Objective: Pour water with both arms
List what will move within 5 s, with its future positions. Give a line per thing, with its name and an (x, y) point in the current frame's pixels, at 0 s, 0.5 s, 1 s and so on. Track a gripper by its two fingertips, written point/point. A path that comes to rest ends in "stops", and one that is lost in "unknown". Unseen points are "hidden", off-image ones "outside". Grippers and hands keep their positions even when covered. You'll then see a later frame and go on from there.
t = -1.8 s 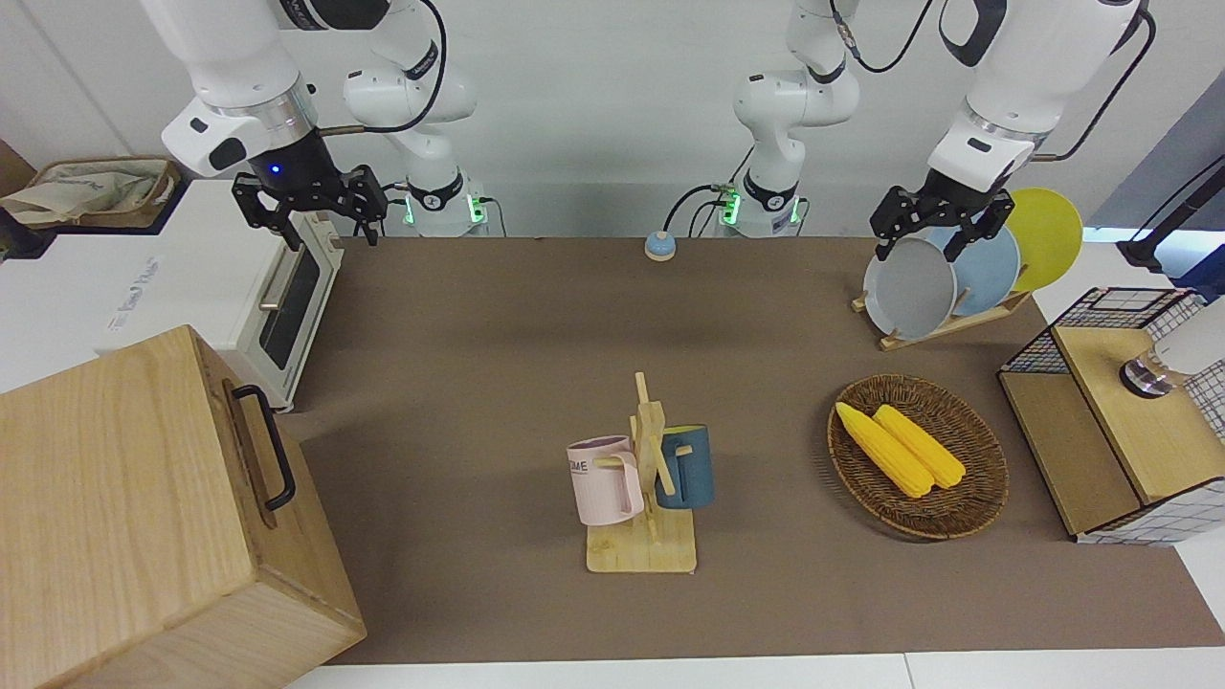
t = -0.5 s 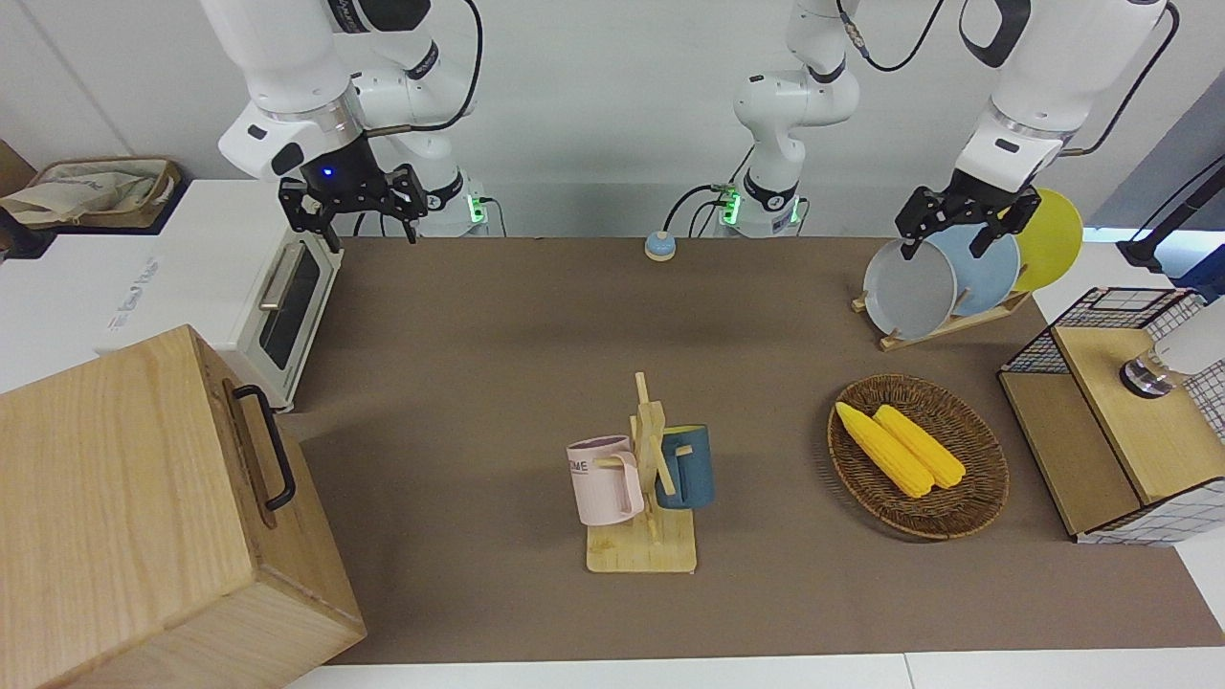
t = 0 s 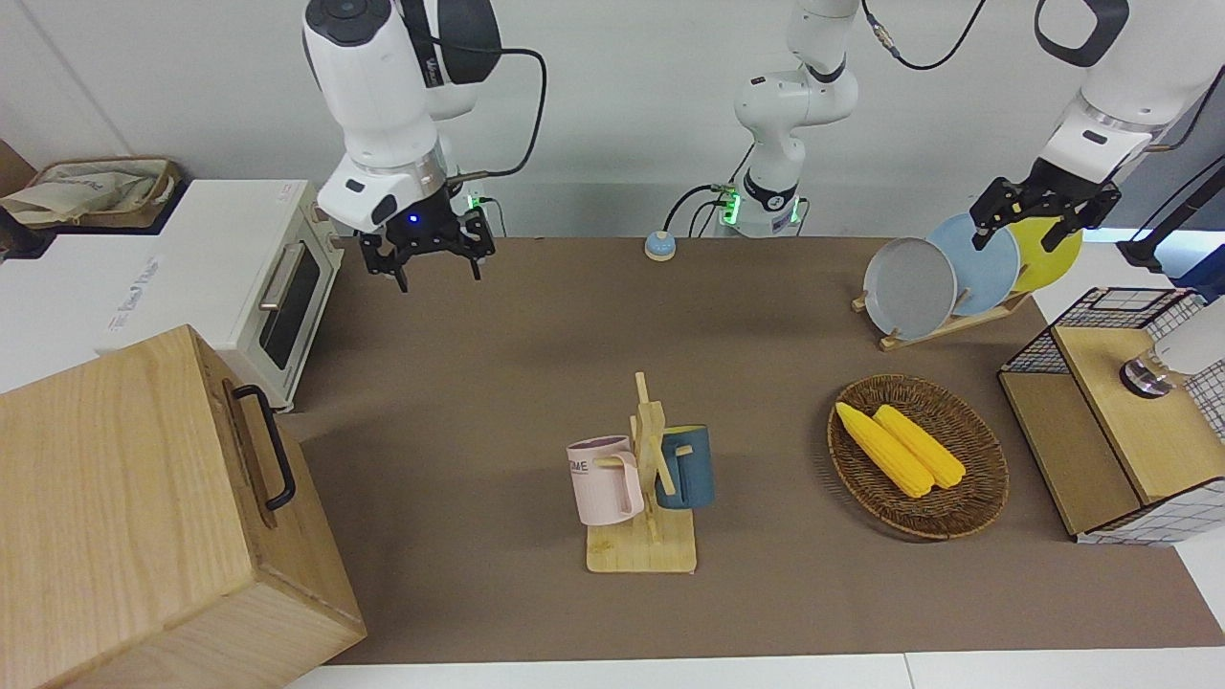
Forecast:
pink mug: (605, 480) (605, 480) (605, 480) (605, 480) (605, 480) (605, 480) (605, 480) (603, 479) (600, 478) (597, 477) (576, 473)
left gripper: (404, 291)/(477, 279) (466, 342)/(536, 329) (500, 388)/(567, 370) (511, 416)/(578, 395) (525, 442)/(582, 420) (541, 467)/(585, 444) (563, 474)/(576, 459) (564, 474)/(572, 461) (562, 473)/(569, 460) (559, 473)/(567, 459) (538, 469)/(546, 456)
right gripper: (978, 249)/(1047, 249) (1028, 239)/(1096, 242) (1060, 231)/(1129, 251) (1114, 245)/(1164, 267) (1143, 269)/(1180, 276) (1164, 295)/(1192, 285) (1162, 327)/(1194, 312) (1161, 338)/(1193, 321) (1161, 346)/(1192, 327) (1160, 354)/(1191, 333) (1163, 360)/(1188, 337)

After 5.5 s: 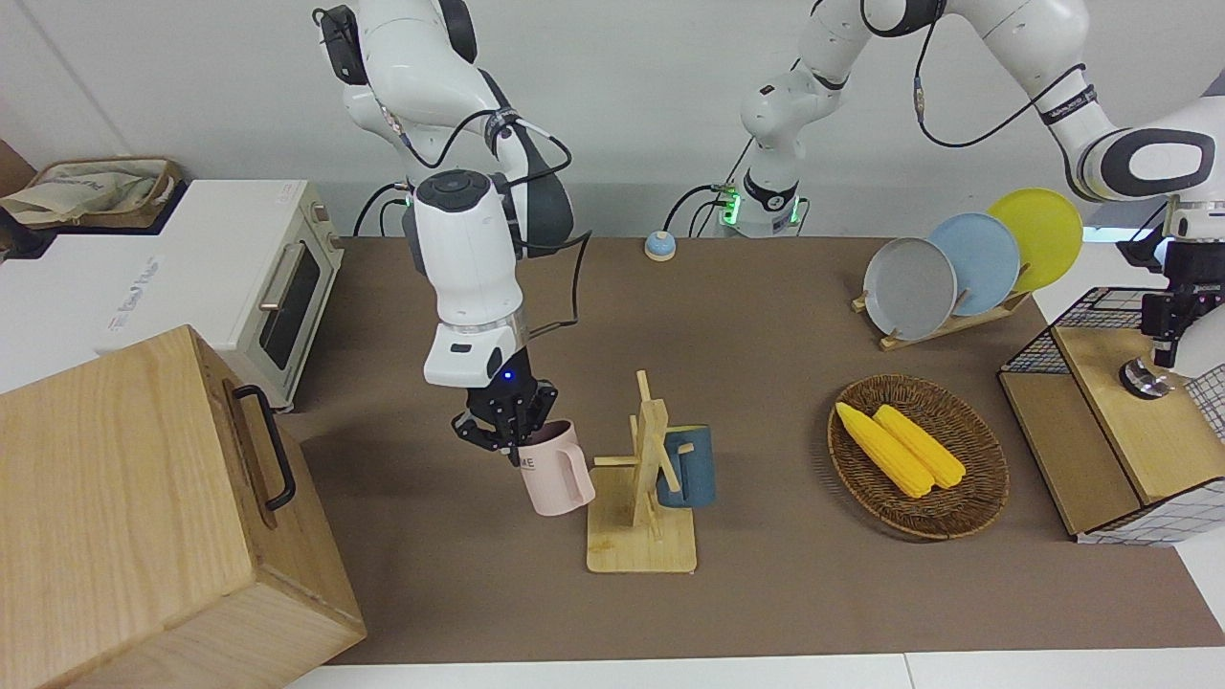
pink mug: (555, 469) (524, 464) (496, 444) (500, 394) (557, 329) (637, 331) (708, 335) (712, 345) stops
white bottle with clear base: (1196, 350) (1208, 343) (1221, 322) (1212, 294) (1185, 264) (1074, 257) (971, 251) (900, 266) (850, 271) (811, 268) (773, 263)
left gripper: (517, 465)/(526, 454) (485, 460)/(495, 448) (456, 440)/(468, 429) (463, 388)/(476, 377) (526, 318)/(542, 308) (613, 319)/(628, 311) (688, 322)/(704, 316) (689, 328)/(711, 326) (673, 315)/(713, 316) (570, 294)/(624, 299) (428, 279)/(494, 286)
right gripper: (1166, 366)/(1185, 341) (1180, 363)/(1199, 338) (1204, 343)/(1220, 318) (1198, 313)/(1211, 288) (1156, 283)/(1175, 256) (1040, 276)/(1069, 254) (933, 271)/(970, 253) (869, 279)/(912, 267) (821, 283)/(868, 273) (783, 277)/(832, 269) (748, 268)/(797, 263)

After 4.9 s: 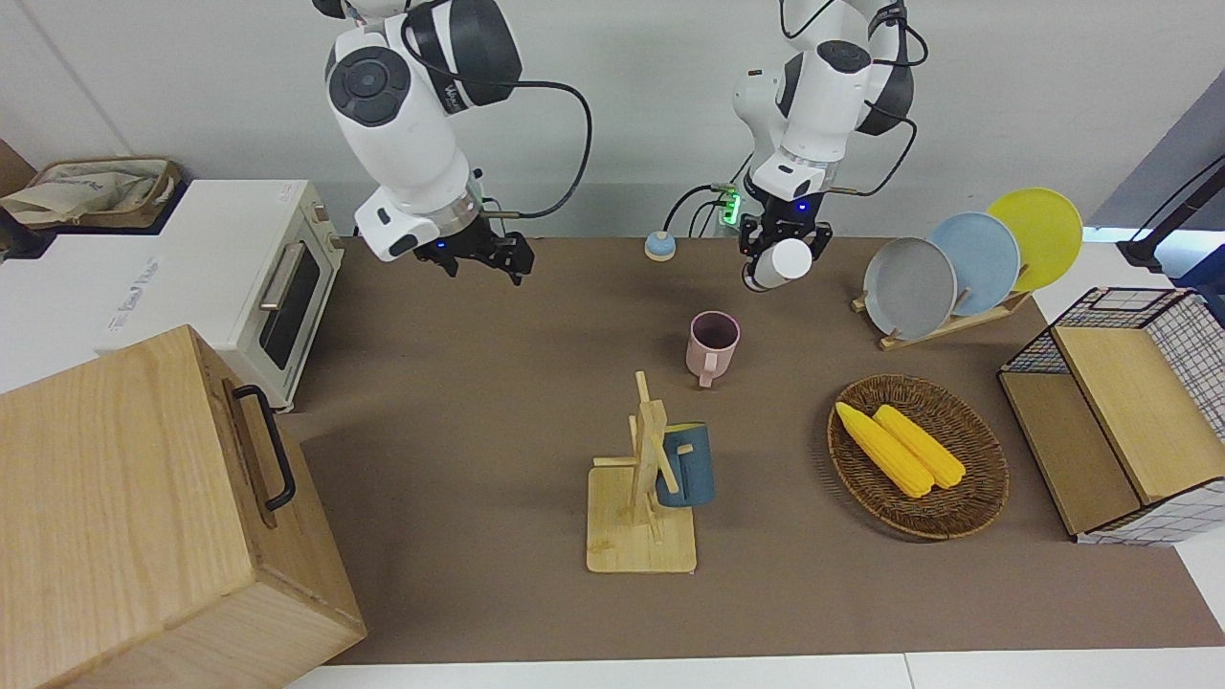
white bottle with clear base: (779, 264) (740, 257) (725, 262) (724, 271) (725, 279) stops
left gripper: (454, 276)/(519, 283) (327, 303)/(401, 302) (295, 318)/(369, 312) (290, 313)/(366, 305) (286, 299)/(366, 291) (282, 287)/(363, 279) stops
right gripper: (752, 270)/(802, 264) (717, 258)/(763, 257) (701, 262)/(748, 260) (700, 268)/(747, 267) (702, 273)/(748, 272) stops

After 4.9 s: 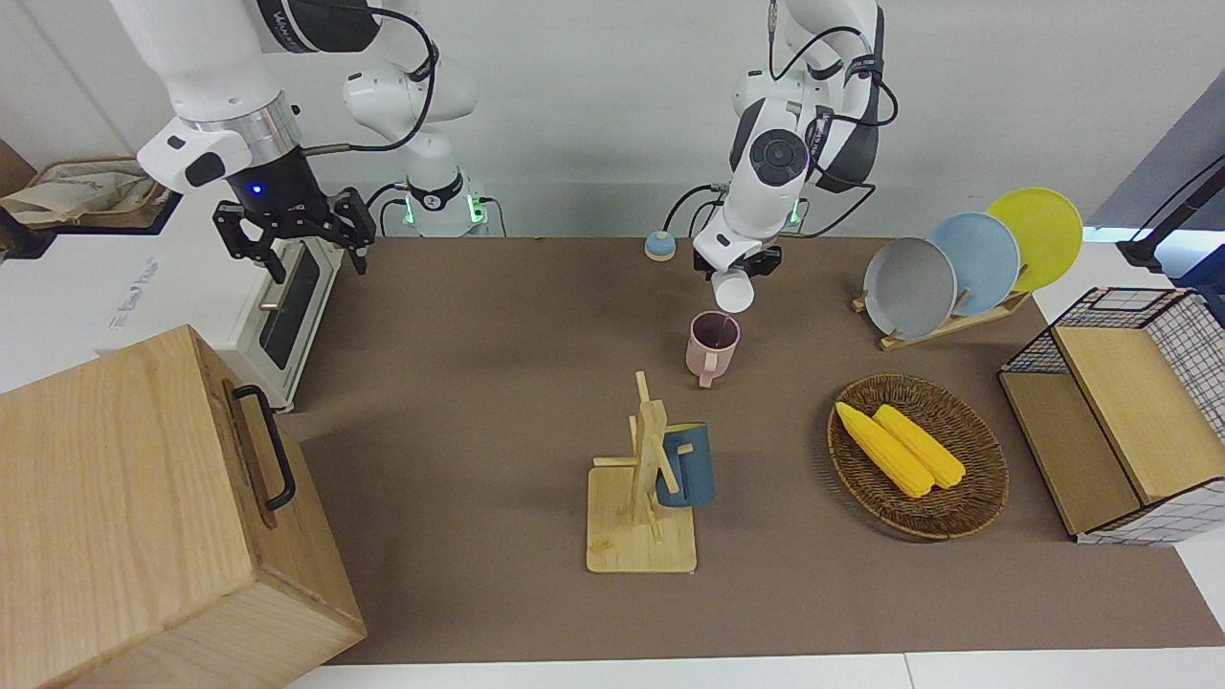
white bottle with clear base: (731, 287) (733, 284) (738, 282) (771, 290) (854, 305) (945, 305) (1054, 295) (1162, 301) (1211, 331) (1221, 345) (1214, 360)
right gripper: (708, 278)/(754, 278) (709, 280)/(757, 279) (713, 282)/(762, 280) (743, 294)/(793, 288) (823, 315)/(870, 303) (909, 323)/(953, 305) (1013, 319)/(1048, 295) (1122, 327)/(1150, 299) (1187, 350)/(1206, 323) (1204, 360)/(1220, 333) (1193, 372)/(1212, 345)

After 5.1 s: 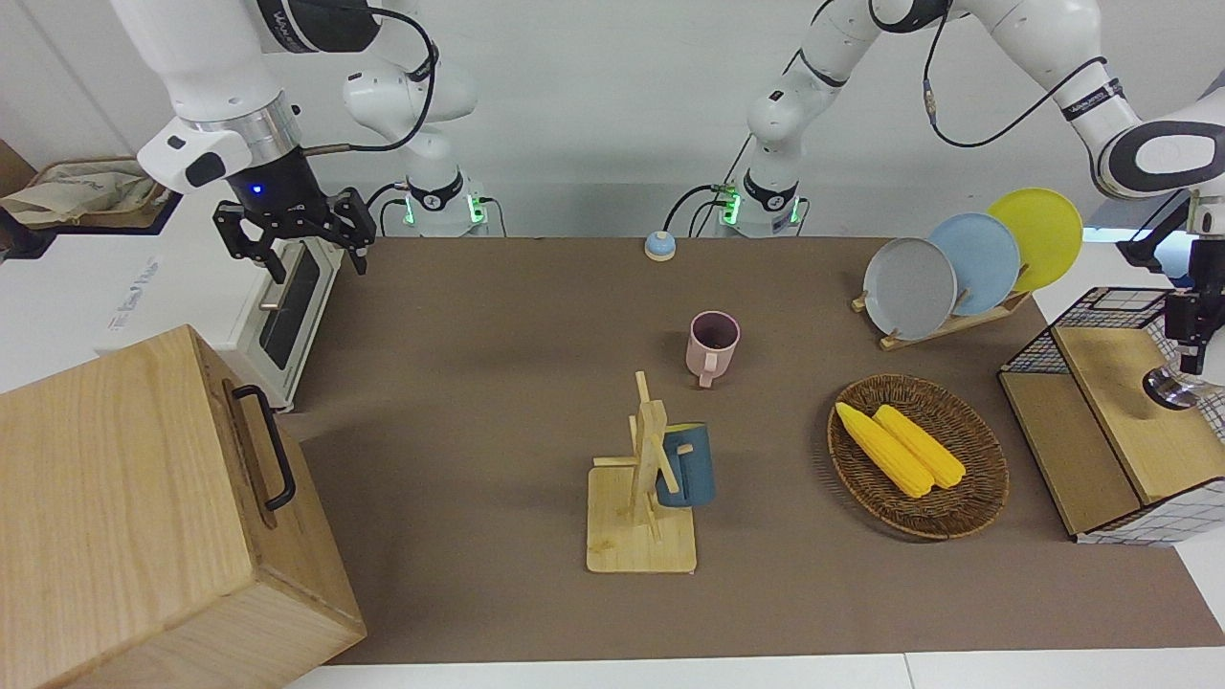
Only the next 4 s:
right gripper: (1191, 375)/(1210, 348) (1171, 380)/(1193, 353) (1162, 385)/(1185, 358) (1156, 378)/(1191, 348) (1157, 367)/(1199, 337) (1145, 334)/(1199, 323) (1099, 283)/(1158, 279) (1007, 272)/(1070, 272) (942, 270)/(1011, 272)

